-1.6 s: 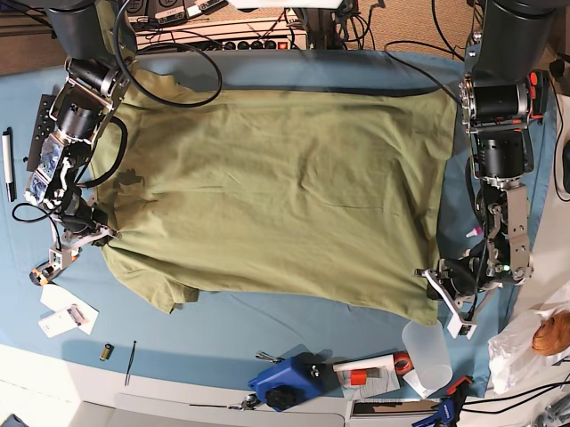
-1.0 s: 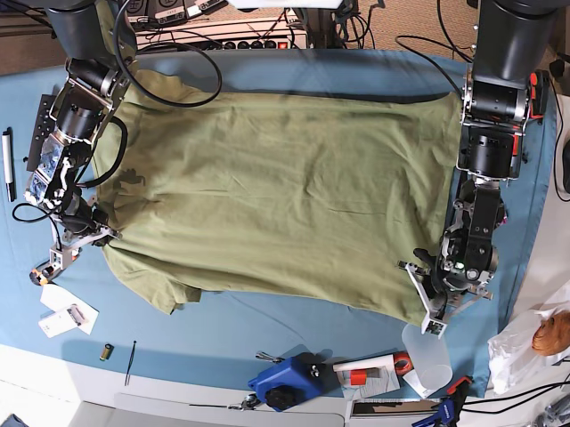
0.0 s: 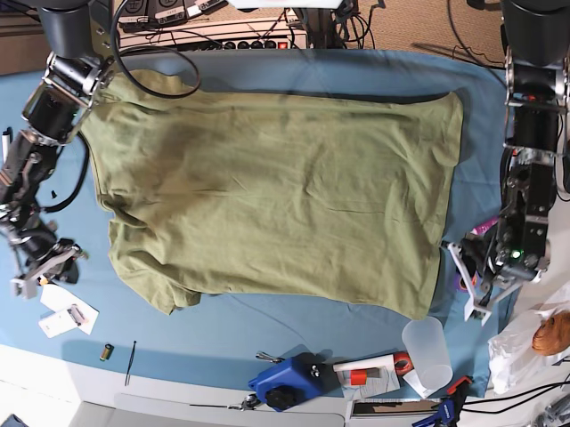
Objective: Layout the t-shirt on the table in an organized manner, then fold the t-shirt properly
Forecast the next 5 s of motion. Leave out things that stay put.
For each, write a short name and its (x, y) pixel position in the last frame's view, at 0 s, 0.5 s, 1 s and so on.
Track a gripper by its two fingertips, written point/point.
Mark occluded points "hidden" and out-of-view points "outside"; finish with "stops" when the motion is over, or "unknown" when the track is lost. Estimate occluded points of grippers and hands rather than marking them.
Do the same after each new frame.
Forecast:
robot's left gripper: (478, 276)/(464, 272) (500, 227)/(486, 224) (488, 154)/(474, 148) (479, 118)/(465, 112) (551, 135)/(537, 132) (527, 144)/(513, 142) (500, 129)/(487, 130) (466, 116)/(458, 119) (431, 114)/(422, 115) (428, 113)/(427, 113) (458, 107)/(457, 107)
robot's right gripper: (83, 272)/(75, 270) (60, 234)/(52, 232) (41, 144)/(37, 142) (59, 104)/(53, 101) (114, 92)/(107, 88) (124, 97)/(117, 93) (124, 98)/(118, 94) (124, 101)/(117, 97) (135, 104)/(128, 101) (141, 119)/(141, 119) (135, 106)/(134, 106)

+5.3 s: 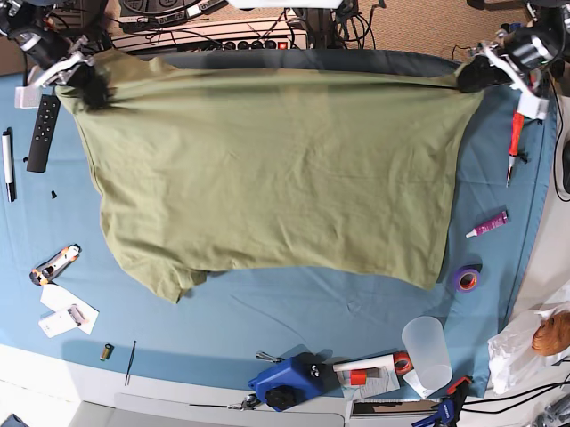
olive green t-shirt: (271, 172) (273, 182) (274, 193) (277, 198) stops
robot's left gripper: (469, 94)/(468, 93) (472, 102)/(471, 102) (478, 159)/(476, 158) (463, 181)/(462, 181) (464, 182)/(463, 182) (462, 196)/(460, 196) (464, 197)/(447, 196) (483, 181)/(466, 181) (524, 148)/(509, 150) (525, 151)/(509, 153) (519, 148)/(504, 151)
robot's right gripper: (107, 96)/(106, 96) (124, 104)/(123, 104) (129, 132)/(127, 132) (140, 169)/(138, 170) (148, 169)/(147, 169) (142, 186)/(141, 186) (144, 198)/(133, 197) (83, 197)/(73, 195) (74, 134)/(65, 131) (107, 139)/(99, 135) (131, 150)/(126, 147)

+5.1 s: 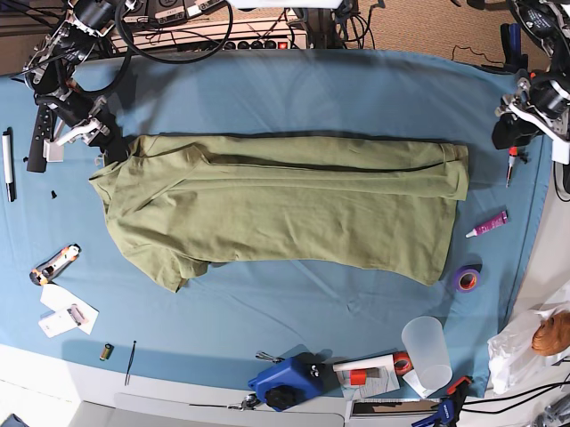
olive green t-shirt: (277, 201) (277, 201) (277, 201) (276, 200) (277, 187) (277, 177) stops
robot's left gripper: (517, 149)/(502, 151) (487, 151)/(473, 154) (468, 168)/(457, 173) (455, 157)/(454, 158) (470, 143)/(469, 143) (470, 129)/(468, 130) (479, 129)/(467, 130) (501, 183)/(484, 180) (504, 195)/(486, 192) (504, 195)/(487, 192) (502, 202)/(484, 196)
robot's right gripper: (132, 150)/(126, 147) (132, 149)/(126, 146) (132, 149)/(127, 145) (131, 145)/(129, 144) (109, 130)/(108, 130) (102, 117)/(101, 116) (85, 123)/(81, 121) (30, 150)/(26, 148) (76, 243)/(67, 243) (123, 267)/(115, 268) (145, 248)/(137, 248)

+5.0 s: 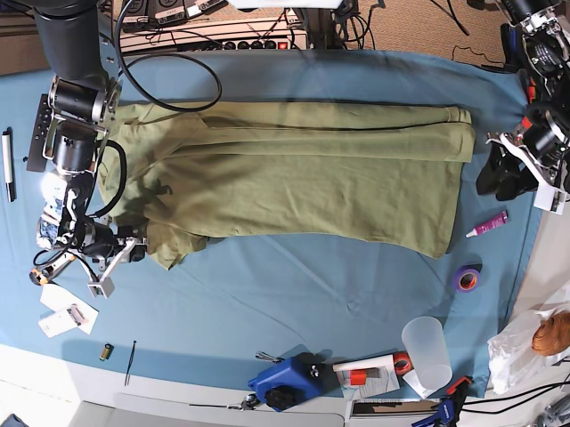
olive green t-shirt: (277, 173) (277, 173) (277, 173) (277, 173) (281, 175) (288, 174) (281, 161) (283, 155) (285, 148) (287, 143) (286, 142)
robot's left gripper: (502, 202)/(484, 196) (475, 248)/(455, 240) (454, 253)/(437, 247) (440, 245)/(438, 245) (445, 240)/(444, 240) (473, 242)/(473, 242) (469, 194)/(469, 194) (496, 195)/(495, 195) (494, 176)/(494, 176) (493, 164)/(492, 164) (481, 155)/(480, 155)
robot's right gripper: (145, 248)/(137, 248) (148, 244)/(139, 245) (149, 241)/(141, 242) (151, 237)/(149, 237) (148, 243)/(148, 243) (149, 239)/(148, 239) (118, 208)/(117, 208) (113, 179)/(113, 179) (106, 186)/(105, 186) (109, 146)/(108, 147) (120, 139)/(119, 139)

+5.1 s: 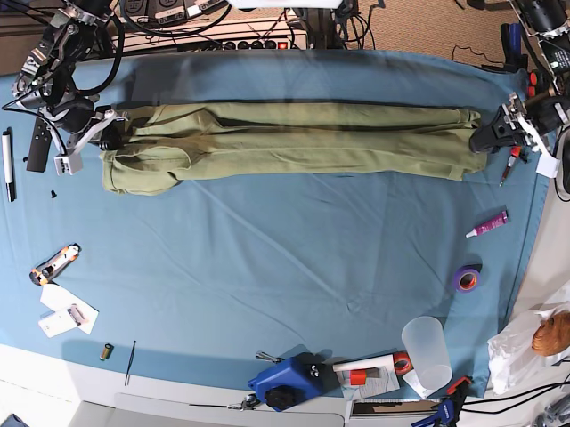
olive green t-shirt: (286, 142) (285, 142) (295, 141) (305, 140) (323, 140) (313, 141) (296, 142) (282, 143) (278, 145) stops
robot's left gripper: (484, 155)/(478, 155) (486, 146)/(473, 145) (448, 153)/(433, 150) (445, 146)/(442, 145) (502, 154)/(498, 154) (476, 157)/(473, 154) (415, 154)/(411, 151) (335, 160)/(331, 156) (320, 163)/(299, 139) (329, 150)/(329, 149) (277, 133)/(276, 133)
robot's right gripper: (121, 138)/(120, 138) (126, 134)/(115, 135) (127, 136)/(117, 137) (128, 138)/(119, 138) (134, 170)/(125, 171) (132, 170)/(123, 171) (132, 171)/(123, 172) (132, 172)/(122, 173) (131, 171)/(122, 172) (130, 170)/(121, 171) (130, 175)/(121, 176)

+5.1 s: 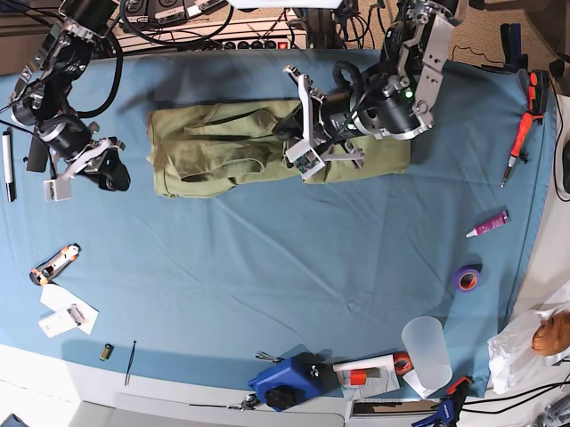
robot's left gripper: (278, 136)/(277, 135) (358, 160)/(353, 155) (391, 173)/(374, 163) (388, 161)/(371, 149) (389, 152)/(372, 141) (388, 155)/(371, 143) (388, 155)/(371, 144) (388, 155)/(371, 143) (388, 155)/(371, 143) (381, 154)/(364, 143) (381, 154)/(364, 143)
robot's right gripper: (131, 179)/(122, 180) (123, 186)/(113, 187) (132, 181)/(112, 184) (131, 183)/(111, 186) (131, 183)/(111, 186) (131, 183)/(111, 186) (131, 183)/(111, 186) (131, 183)/(111, 186) (127, 183)/(108, 187) (116, 176)/(96, 174) (147, 153)/(135, 151)

